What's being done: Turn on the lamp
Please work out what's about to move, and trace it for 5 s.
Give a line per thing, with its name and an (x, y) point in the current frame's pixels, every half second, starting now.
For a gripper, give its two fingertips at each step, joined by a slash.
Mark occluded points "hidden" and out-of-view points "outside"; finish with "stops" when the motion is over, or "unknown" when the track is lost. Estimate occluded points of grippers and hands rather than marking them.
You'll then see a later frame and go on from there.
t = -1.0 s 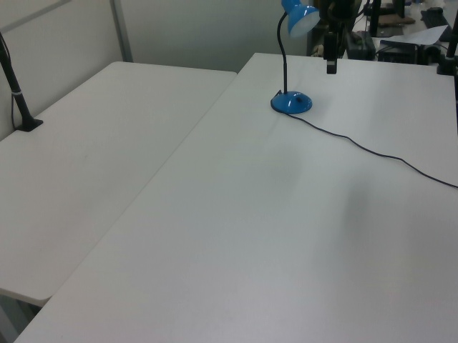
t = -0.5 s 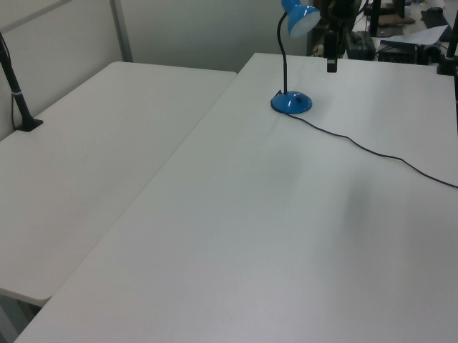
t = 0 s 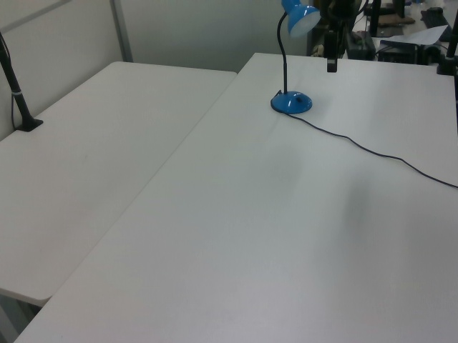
gripper: (340, 55)/(333, 71) (338, 64)/(335, 71) (337, 67)/(337, 67) (336, 64)/(336, 64) (326, 69)/(326, 70) (312, 85)/(312, 85) (301, 87)/(301, 87) (299, 93)/(299, 93) (297, 96)/(297, 96) (296, 96)/(295, 96) (290, 96)/(290, 96)

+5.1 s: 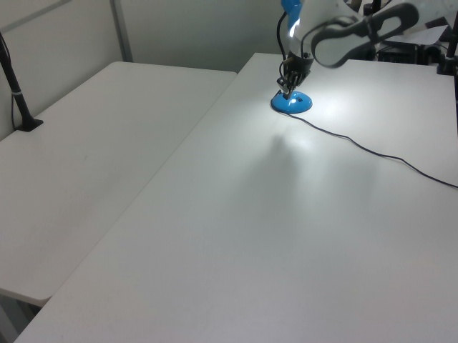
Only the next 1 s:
gripper: (287, 98)/(287, 98) (300, 85)/(299, 85) (327, 65)/(324, 75)

